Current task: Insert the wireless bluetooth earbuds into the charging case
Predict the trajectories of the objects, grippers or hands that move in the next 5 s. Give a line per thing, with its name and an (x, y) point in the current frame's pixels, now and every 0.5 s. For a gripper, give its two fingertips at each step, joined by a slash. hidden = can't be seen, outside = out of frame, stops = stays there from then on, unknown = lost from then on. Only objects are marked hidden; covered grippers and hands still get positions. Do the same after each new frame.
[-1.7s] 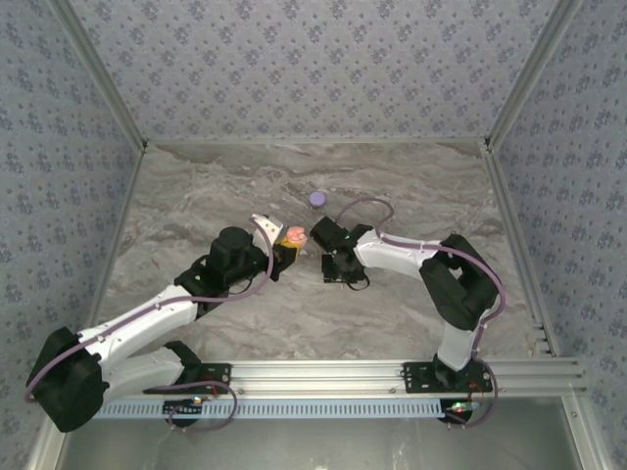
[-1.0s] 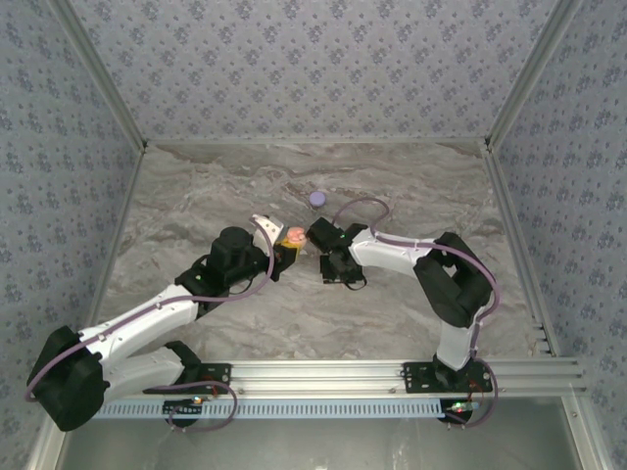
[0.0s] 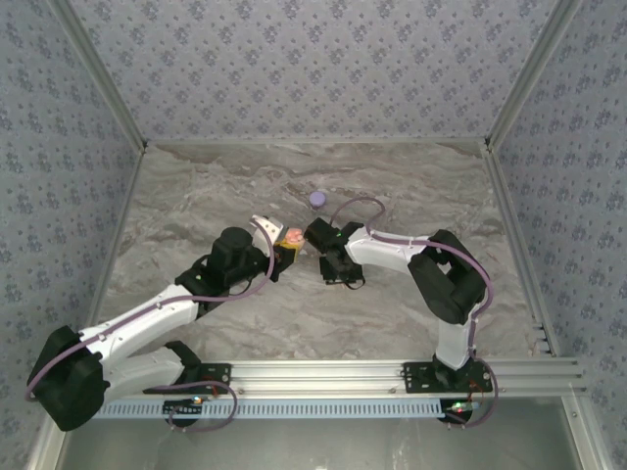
pink charging case: (295, 238) (295, 238) (295, 238) (295, 238) (296, 238) (296, 240) (300, 242) (306, 243) (312, 244) stops
robot's left gripper: (291, 244)/(295, 247) (291, 244)/(296, 247) (292, 244)/(296, 247) (291, 245)/(296, 248) (292, 245)/(296, 248) (292, 246)/(296, 249) (296, 248)/(301, 251) (302, 248)/(306, 251) (309, 249)/(312, 252) (313, 247)/(317, 249) (316, 241)/(320, 244)
robot's right gripper: (335, 279)/(344, 279) (337, 279)/(344, 279) (336, 280)/(347, 279) (338, 281)/(347, 280) (340, 281)/(347, 280) (343, 279)/(350, 279) (345, 260)/(351, 260) (337, 241)/(344, 241) (326, 226)/(332, 225) (316, 224)/(323, 222) (313, 225)/(319, 223)

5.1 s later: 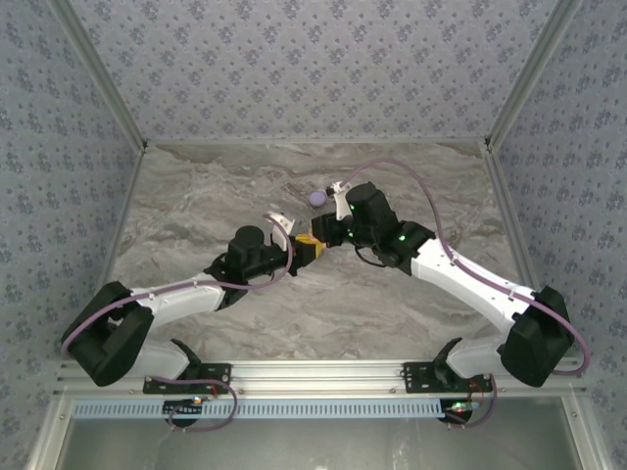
pink charging case: (315, 240) (315, 240) (315, 239) (315, 239) (315, 239) (315, 239) (315, 240) (319, 246) (324, 252) stops
robot's left gripper: (316, 241)/(320, 244) (316, 241)/(320, 243) (316, 239)/(319, 242) (316, 240)/(320, 243) (316, 240)/(319, 242) (316, 240)/(319, 243) (316, 241)/(319, 244) (316, 247)/(320, 250) (322, 256)/(325, 261) stops
robot's right gripper: (313, 224)/(319, 222) (312, 224)/(318, 222) (311, 225)/(317, 223) (311, 225)/(318, 223) (311, 226)/(317, 224) (310, 230)/(317, 228) (310, 230)/(319, 227) (325, 219)/(335, 217) (336, 217)/(346, 216) (326, 226)/(336, 225) (317, 232)/(327, 231)

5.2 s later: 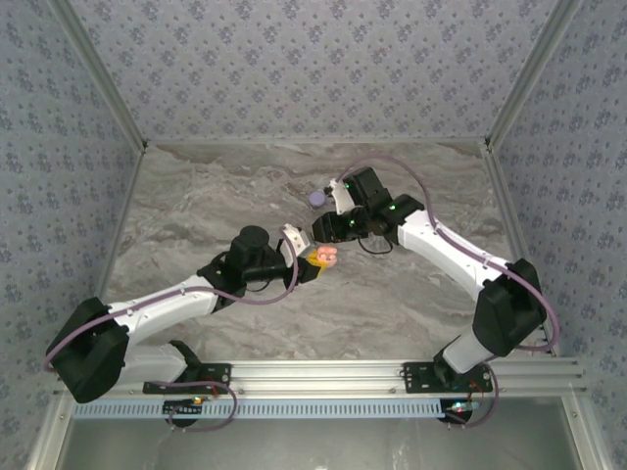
pink charging case: (326, 256) (324, 254) (321, 251) (310, 239) (295, 228) (305, 229) (311, 230) (313, 230) stops
robot's left gripper: (322, 259)/(325, 264) (320, 259)/(323, 263) (316, 254)/(319, 258) (306, 241)/(310, 244) (287, 232)/(292, 231) (303, 234)/(307, 233) (311, 233)/(317, 231) (302, 232)/(318, 229) (263, 220)/(282, 220) (205, 217)/(230, 216) (169, 224)/(203, 220)
robot's right gripper: (314, 234)/(323, 233) (311, 240)/(317, 240) (313, 242)/(319, 241) (332, 232)/(342, 230) (355, 234)/(366, 234) (359, 236)/(370, 236) (361, 237)/(372, 237) (366, 238)/(378, 238) (403, 226)/(417, 227) (441, 220)/(456, 223) (455, 218)/(476, 224)

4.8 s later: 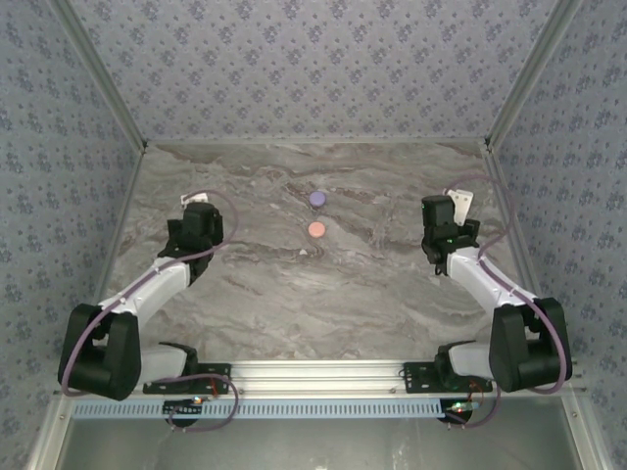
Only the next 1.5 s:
robot's left gripper: (180, 223)/(209, 220) (169, 227)/(204, 223) (182, 227)/(216, 227) (187, 225)/(221, 226)
robot's right gripper: (453, 219)/(471, 224) (451, 222)/(473, 228) (434, 224)/(456, 227) (427, 222)/(449, 224)

